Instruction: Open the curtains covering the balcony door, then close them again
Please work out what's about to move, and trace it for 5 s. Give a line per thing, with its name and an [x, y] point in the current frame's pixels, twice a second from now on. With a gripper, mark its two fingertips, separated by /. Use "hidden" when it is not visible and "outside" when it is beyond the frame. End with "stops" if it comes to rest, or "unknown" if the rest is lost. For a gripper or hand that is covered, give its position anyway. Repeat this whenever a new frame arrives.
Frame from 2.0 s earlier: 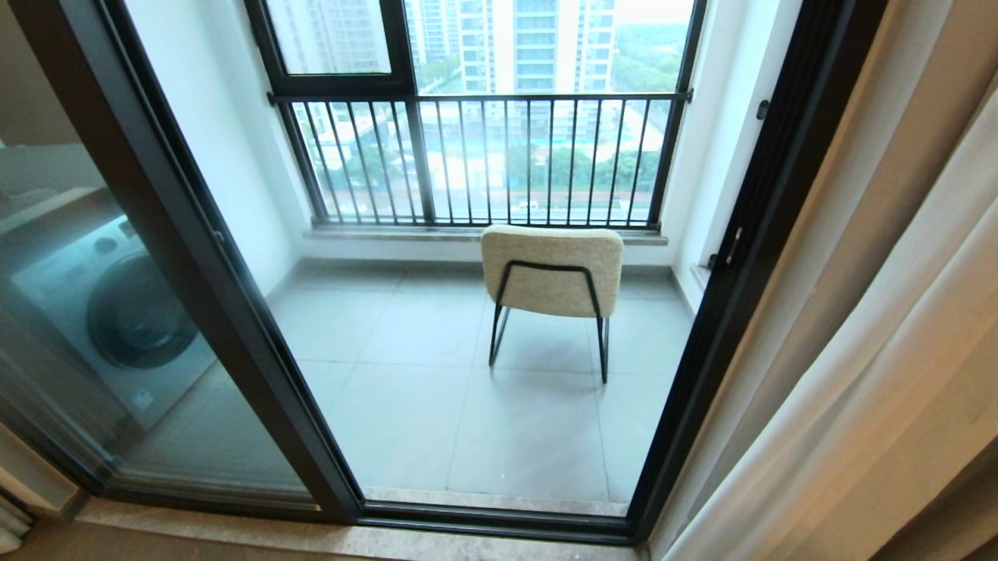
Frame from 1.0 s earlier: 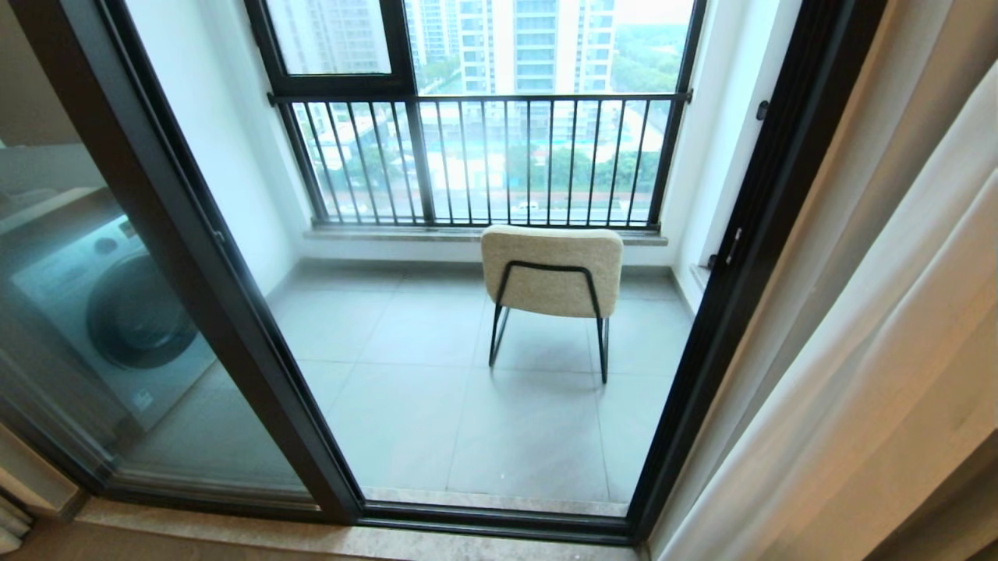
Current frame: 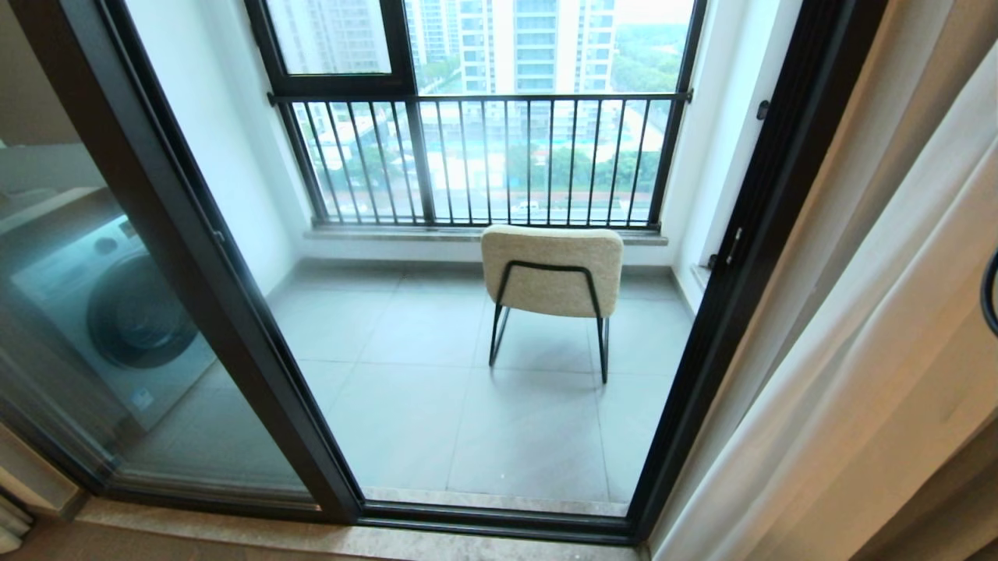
white sheer curtain: [864, 380] [863, 380] [865, 384] [874, 390] [878, 393] [874, 383] [869, 374] [865, 365] [862, 357] [859, 352] [858, 349]
white sheer curtain: [11, 520] [11, 520] [13, 519] [18, 516] [25, 513] [34, 505] [42, 497] [51, 488] [60, 479] [69, 469] [79, 458]

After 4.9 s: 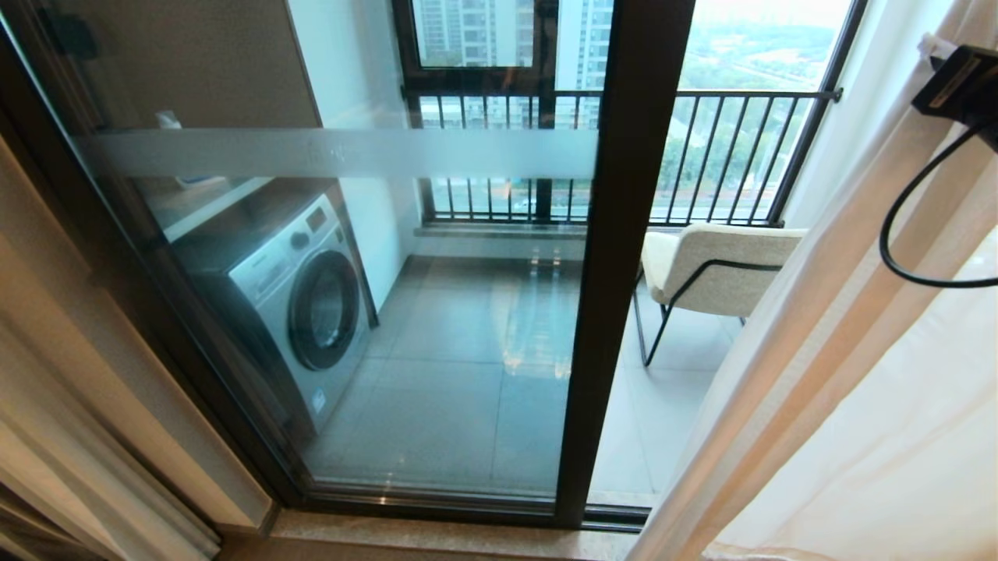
white sheer curtain: [858, 349] [856, 346] [851, 342] [852, 338] [845, 323] [829, 303] [804, 292] [777, 288] [756, 282] [742, 280] [742, 280]
right gripper: [920, 44]/[928, 39] [918, 44]/[925, 39] [911, 43]/[919, 38] [918, 41]/[926, 36] outside outside outside outside [516, 2]/[524, 0] [493, 9]/[501, 4] [498, 23]/[506, 19]

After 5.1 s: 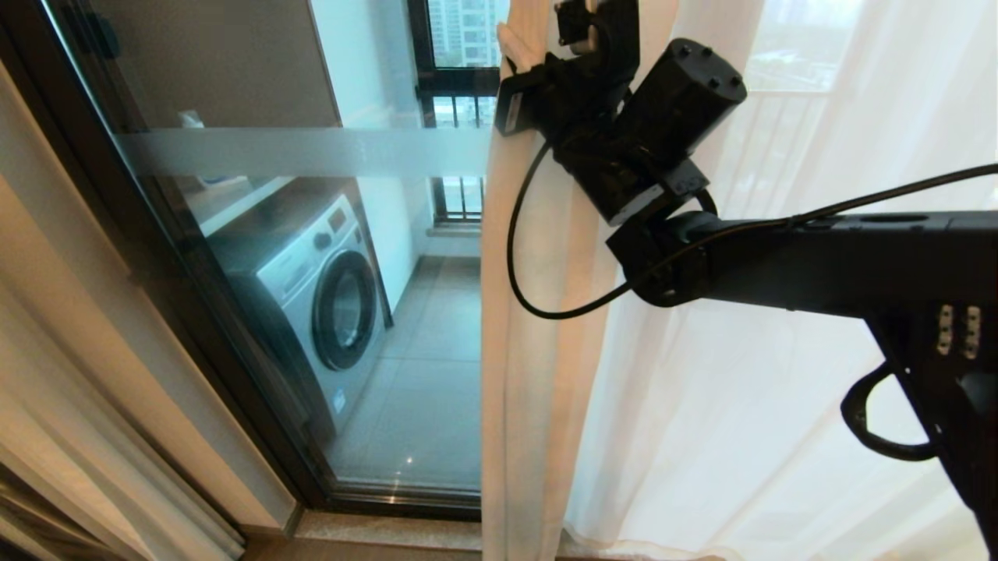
white sheer curtain: [742, 280] [746, 280] [748, 280] [765, 285] [794, 294] [821, 301] [834, 304] [825, 300] [817, 299] [807, 295] [809, 296]
right gripper: [499, 26]/[507, 23] [503, 39]/[512, 35] [503, 46]/[538, 31] [519, 42]/[581, 21] [547, 29]/[627, 8] [622, 57]/[718, 25] [805, 180]/[890, 127] [942, 274]/[996, 221] outside outside outside

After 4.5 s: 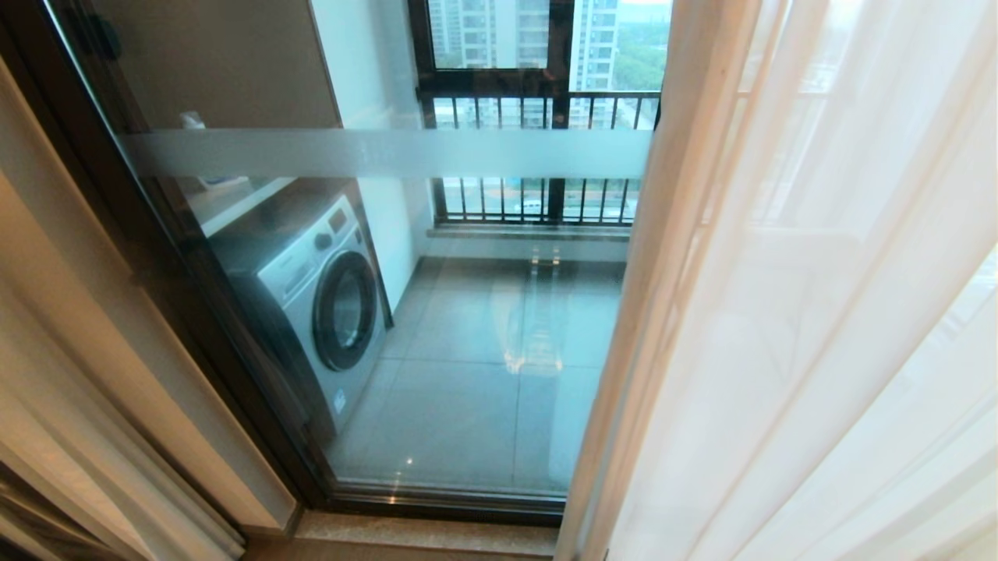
white sheer curtain: [806, 295] [810, 296] [813, 297] [816, 298] [816, 298] [816, 298] [813, 298] [816, 298] [833, 305] [869, 327] [895, 377]
white sheer curtain: [87, 447] [87, 447] [87, 447] [87, 447] [87, 447] [87, 447] [87, 447] [88, 446] [93, 434] [102, 404] [111, 365]

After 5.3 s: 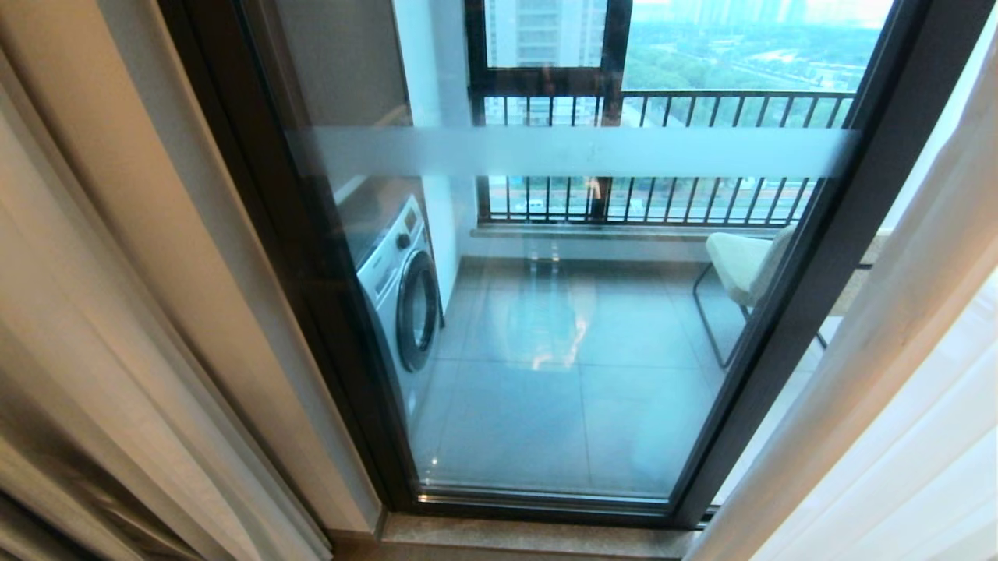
white sheer curtain: [904, 411] [907, 415] [910, 422] [917, 446] stops
white sheer curtain: [115, 341] [119, 326] [121, 324] [117, 361] stops

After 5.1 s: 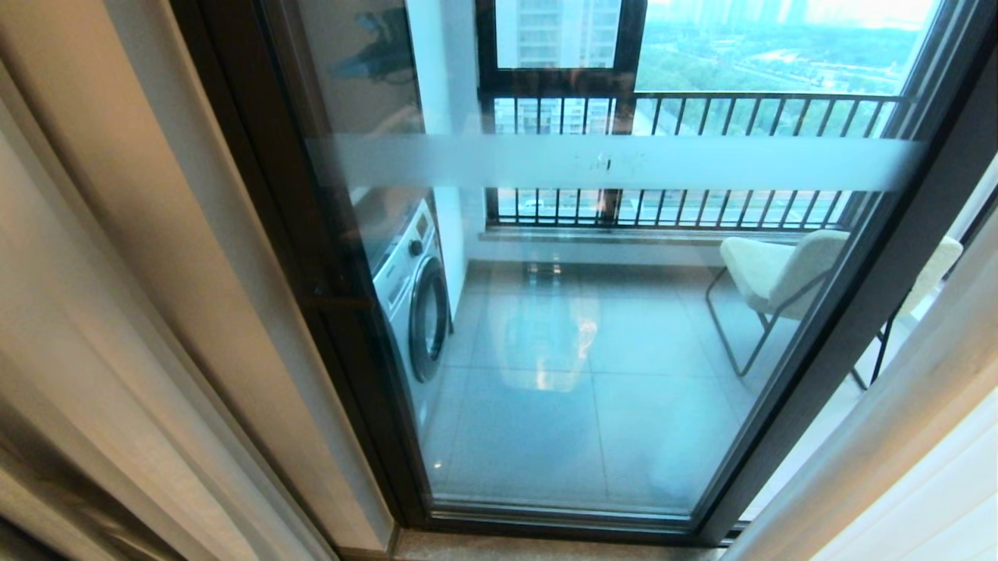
left gripper: outside outside outside [14, 248]/[0, 206] [28, 235]/[0, 193] [44, 221]/[0, 179] [58, 206]/[0, 165] [58, 186]/[0, 152] [30, 173]/[0, 151] [2, 157]/[0, 153] outside

